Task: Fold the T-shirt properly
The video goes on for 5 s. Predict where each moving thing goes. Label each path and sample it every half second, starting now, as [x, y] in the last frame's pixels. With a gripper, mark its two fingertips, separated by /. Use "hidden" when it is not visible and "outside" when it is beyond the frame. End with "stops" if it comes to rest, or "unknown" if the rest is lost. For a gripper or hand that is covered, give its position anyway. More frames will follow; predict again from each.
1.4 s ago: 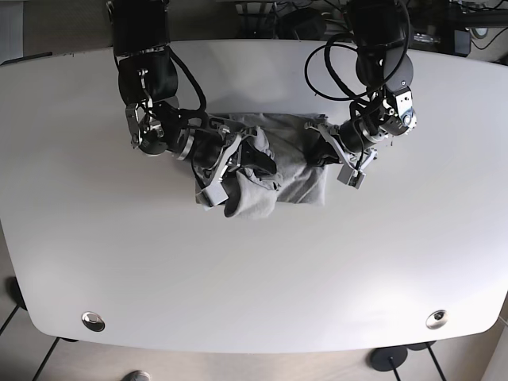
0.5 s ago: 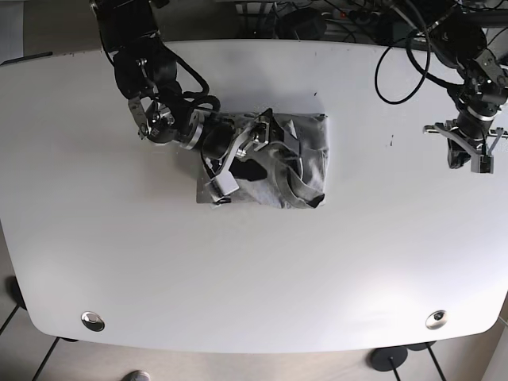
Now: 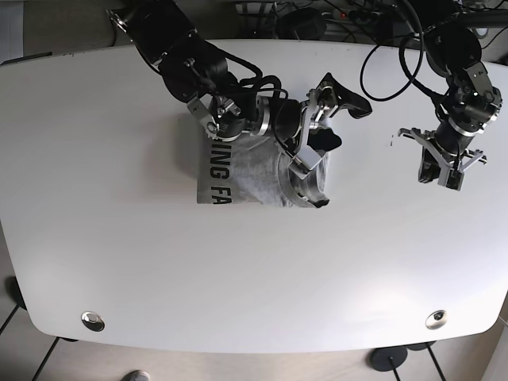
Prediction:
gray printed T-shirt: [264, 160] [265, 170] [267, 179] [268, 189] [279, 189] [325, 193] [492, 149] stops
navy blue printed T-shirt: hidden hidden hidden hidden hidden hidden hidden hidden hidden [258, 315] [241, 229]
robot's left gripper: [427, 186]/[426, 186] [303, 158]/[302, 158] [310, 140]/[310, 140] [317, 225]/[317, 225] [320, 260]/[295, 253] [343, 213]/[321, 204] outside/[496, 168] [457, 232]/[448, 225] [327, 210]/[316, 203] [322, 159]/[308, 155] [345, 157]/[327, 153]
robot's right gripper: [364, 116]/[335, 144] [218, 208]/[186, 209] [202, 207]/[188, 209] [208, 174]/[195, 178] [229, 163]/[215, 169] [210, 178]/[195, 183] [213, 183]/[198, 190] [204, 183]/[190, 190] [188, 171]/[172, 178] [158, 147]/[140, 152] [199, 156]/[167, 169]

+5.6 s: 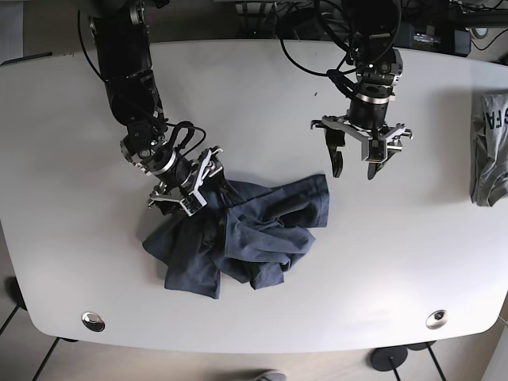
navy blue printed T-shirt: [235, 230] [225, 206] [238, 257] [249, 254] [256, 171] [271, 133] [273, 133] [273, 133] [247, 162] [203, 209] [203, 216]
robot's left gripper: [372, 179]/[342, 177] [368, 195]/[339, 194] [374, 180]/[346, 179] [381, 177]/[352, 177] [445, 200]/[419, 207] [428, 200]/[402, 204] [414, 188]/[387, 190] [408, 185]/[381, 186] [365, 155]/[338, 146] [292, 146]/[266, 130] [219, 152]/[199, 129]
robot's right gripper: [222, 193]/[193, 213] [219, 184]/[215, 187] [222, 292]/[218, 295] [233, 273]/[229, 276] [280, 111]/[278, 114] [281, 154]/[244, 183] [231, 207]/[198, 212] [248, 191]/[225, 194] [210, 285]/[208, 286] [171, 358]/[168, 359] [169, 339]/[167, 339]

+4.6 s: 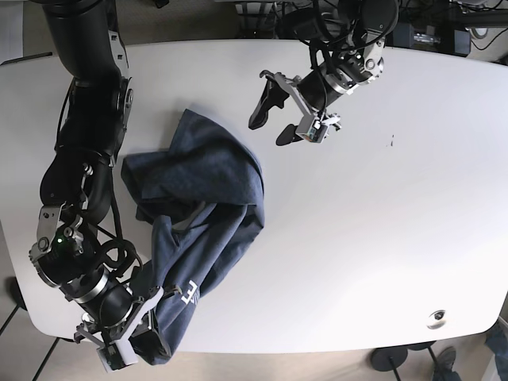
navy blue printed T-shirt: [194, 218] [205, 215] [215, 212] [230, 207] [267, 230] [282, 303] [280, 272] [279, 175] [283, 165] [280, 166] [269, 169]
robot's left gripper: [282, 149]/[258, 134] [209, 149]/[191, 125] [207, 137]/[193, 115] [335, 191]/[334, 191] [388, 238]/[386, 237] [505, 375]/[503, 375] [500, 250]/[499, 250] [483, 147]/[482, 147] [485, 139]/[484, 139] stops
robot's right gripper: [166, 355]/[164, 356] [168, 337]/[166, 338] [167, 338]/[164, 339] [155, 339]/[152, 340] [154, 346]/[151, 346] outside [114, 255]/[113, 255] [132, 133]/[130, 133] [158, 183]/[120, 184] [187, 228]/[153, 228] [212, 212]/[196, 214]

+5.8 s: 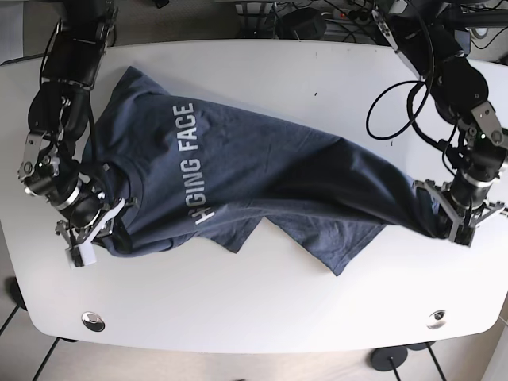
navy blue printed T-shirt: [250, 173] [257, 184] [264, 196] [269, 196] [261, 188] [255, 186] [252, 184] [249, 181] [245, 175] [248, 175] [252, 168]
robot's left gripper: [452, 237]/[451, 237] outside [488, 337]/[487, 337] [465, 152]/[464, 152] [450, 190]/[449, 189] [466, 205]/[444, 201] [444, 164]/[422, 160] [443, 153]/[441, 152] [461, 144]/[438, 141] [428, 155]/[408, 150] [455, 118]/[455, 118]
robot's right gripper: [128, 247]/[127, 247] outside [94, 327]/[93, 327] [121, 147]/[120, 147] [113, 127]/[112, 127] [108, 126]/[106, 126] [104, 122]/[68, 125] [97, 110]/[95, 110] [99, 93]/[96, 93] [99, 97]/[96, 97] [101, 102]/[98, 102]

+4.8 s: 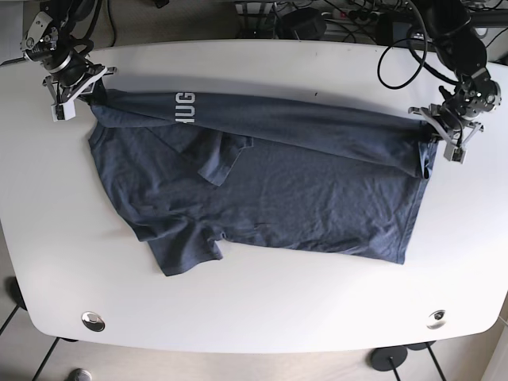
navy blue printed T-shirt: [254, 174] [250, 159] [246, 144] [246, 144] [265, 141] [268, 139] [270, 139] [270, 139] [270, 139] [277, 146] [275, 137]
robot's left gripper: [434, 144]/[433, 144] [468, 85]/[467, 85] [448, 156]/[435, 153] [406, 136]/[394, 133] [428, 126]/[416, 124] [437, 147]/[423, 143] [440, 165]/[426, 161] [476, 200]/[449, 205] [442, 209]/[418, 214] [415, 210]/[413, 210] [430, 185]/[429, 185]
robot's right gripper: [99, 103]/[96, 103] [98, 83]/[95, 84] [110, 115]/[69, 122] [116, 107]/[90, 111] [105, 77]/[101, 78] [123, 118]/[85, 126] [157, 192]/[123, 199] [157, 189]/[155, 190] [157, 189]/[156, 190] [153, 204]/[152, 204] [119, 188]/[117, 189]

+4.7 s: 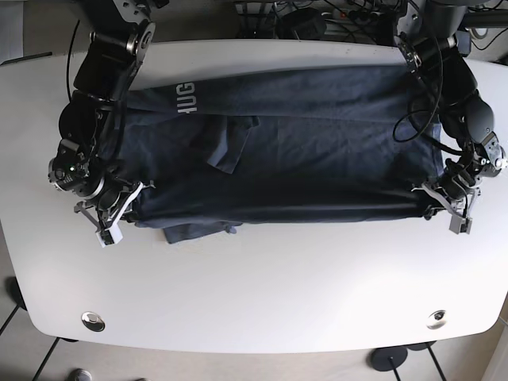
navy blue printed T-shirt: [282, 151] [270, 127] [272, 123] [274, 119] [275, 117] [274, 114] [274, 114] [271, 120] [259, 144] stops
robot's left gripper: [429, 217]/[428, 217] [432, 160]/[431, 160] [444, 149]/[425, 144] [434, 136]/[418, 131] [433, 128]/[417, 124] [434, 129]/[418, 124] [418, 162]/[400, 153] [412, 127]/[396, 122] [435, 158]/[407, 150] [443, 153]/[421, 155] [407, 161]/[387, 161]
robot's right gripper: [136, 216]/[134, 217] [114, 159]/[112, 159] [139, 141]/[110, 148] [183, 180]/[151, 188] [178, 192]/[177, 192] [141, 130]/[137, 131] [158, 139]/[126, 148] [167, 138]/[159, 140] [152, 149]/[145, 151] [152, 149]/[145, 151] [157, 150]/[150, 151]

